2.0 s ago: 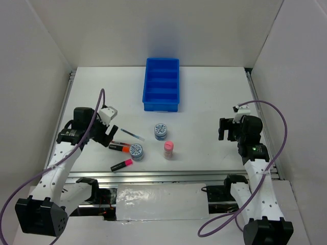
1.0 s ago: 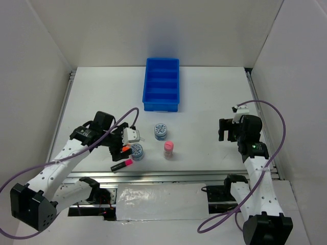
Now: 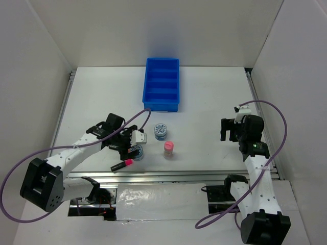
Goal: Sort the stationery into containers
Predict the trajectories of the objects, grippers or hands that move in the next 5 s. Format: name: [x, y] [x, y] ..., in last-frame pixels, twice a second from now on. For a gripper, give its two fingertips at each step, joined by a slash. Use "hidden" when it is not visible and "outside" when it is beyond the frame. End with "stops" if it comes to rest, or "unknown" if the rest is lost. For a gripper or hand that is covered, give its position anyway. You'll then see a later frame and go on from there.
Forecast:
round blue jar with patterned lid: [136, 152] [136, 152] [142, 135] [152, 100] hidden hidden hidden hidden hidden hidden [154, 65]
robot's left gripper: [135, 141]/[136, 157] [137, 143]/[138, 157] [138, 143]/[138, 155] [150, 76]/[158, 87] [149, 61]/[159, 66] [151, 60]/[162, 64] [149, 62]/[159, 66] [148, 58]/[158, 62] [149, 60]/[159, 65] [149, 60]/[159, 65] [145, 54]/[159, 59]

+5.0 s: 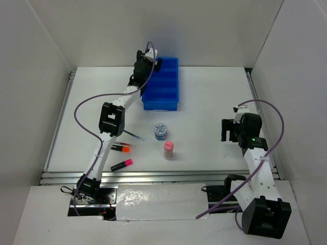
round blue jar with patterned lid: [160, 132] [160, 132] [160, 132] [160, 132] [160, 132] [160, 132] [160, 132] [158, 121] [154, 99] [173, 57] [172, 60]
robot's left gripper: [145, 54]/[158, 59] [121, 41]/[137, 45] [93, 98]/[109, 99] [91, 100]/[107, 101] [91, 101]/[107, 102] [92, 100]/[108, 101] [92, 101]/[108, 102] [93, 100]/[109, 102] [95, 100]/[111, 102] [96, 98]/[112, 99] [98, 99]/[113, 100]
robot's right gripper: [223, 134]/[239, 133] [207, 117]/[223, 111] [165, 128]/[177, 119] [159, 136]/[172, 126] [157, 135]/[169, 126] [155, 138]/[167, 128] [156, 135]/[165, 128] [155, 134]/[162, 125] [149, 120]/[156, 110] [169, 57]/[181, 54] [168, 64]/[178, 62]

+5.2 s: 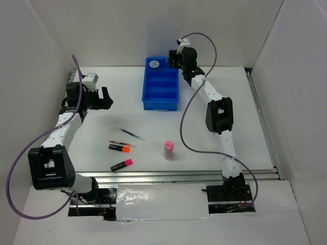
clear pencil tube with pink cap: [169, 150] [169, 150] [169, 150] [169, 150] [169, 150] [169, 150] [169, 150] [169, 150] [169, 150] [169, 149] [166, 141]
robot's left gripper: [97, 100]/[112, 101] [96, 102]/[110, 102] [96, 103]/[111, 104] [96, 103]/[111, 103] [96, 103]/[111, 103] [95, 98]/[109, 100] [131, 130]/[136, 143] [154, 148]/[157, 163] [162, 142]/[168, 155] [169, 143]/[173, 156] [171, 141]/[174, 148]
robot's right gripper: [168, 61]/[178, 59] [167, 65]/[177, 63] [165, 64]/[175, 61] [165, 67]/[175, 64] [163, 65]/[175, 61] [169, 51]/[182, 45] [204, 110]/[218, 104] [217, 110]/[233, 107] [217, 112]/[233, 109] [215, 114]/[231, 111] [205, 119]/[220, 114]

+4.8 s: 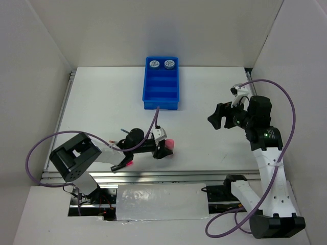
clear pencil tube with pink cap: [169, 148] [162, 132] [159, 140] [165, 141] [165, 139] [162, 137] hidden [160, 71] [161, 69] [160, 70] [162, 73]
robot's left gripper: [170, 144]/[173, 152] [160, 124]/[163, 132] [162, 138]/[163, 146] [165, 137]/[166, 146] [158, 140]/[160, 150] [154, 130]/[156, 140] [147, 70]/[152, 80] [152, 71]/[155, 79] [155, 65]/[158, 74] [156, 69]/[158, 78] [157, 70]/[158, 79]
robot's right gripper: [208, 118]/[223, 113] [206, 119]/[221, 115] [212, 117]/[227, 115] [214, 116]/[229, 115] [213, 117]/[228, 115] stops

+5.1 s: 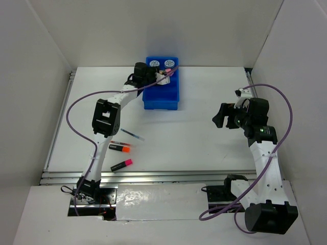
black highlighter with orange cap: [119, 148] [119, 148] [119, 148] [119, 148] [119, 148] [119, 148] [120, 149] [129, 130] hidden hidden hidden
robot's left gripper: [157, 69]/[159, 79] [156, 68]/[159, 79] [99, 61]/[107, 73] [110, 144]/[110, 153] [118, 143]/[118, 151] [120, 144]/[119, 152] [121, 147]/[120, 154] [129, 137]/[128, 142] [154, 82]/[155, 87] [159, 81]/[160, 86] [158, 80]/[159, 85]
robot's right gripper: [213, 119]/[228, 118] [213, 119]/[228, 118] [210, 120]/[225, 117] [208, 124]/[221, 120] [209, 126]/[223, 121] stops

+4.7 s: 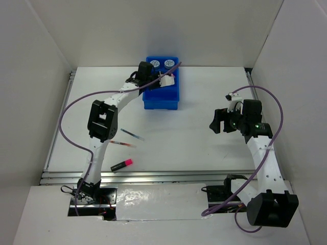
robot's left gripper: [158, 79]/[159, 84] [159, 80]/[160, 86] [158, 77]/[160, 85] [119, 128]/[122, 137] [117, 155]/[119, 165] [121, 158]/[122, 167] [123, 157]/[123, 162] [150, 77]/[152, 83] [157, 80]/[158, 85] [159, 75]/[160, 80] [162, 80]/[163, 86]

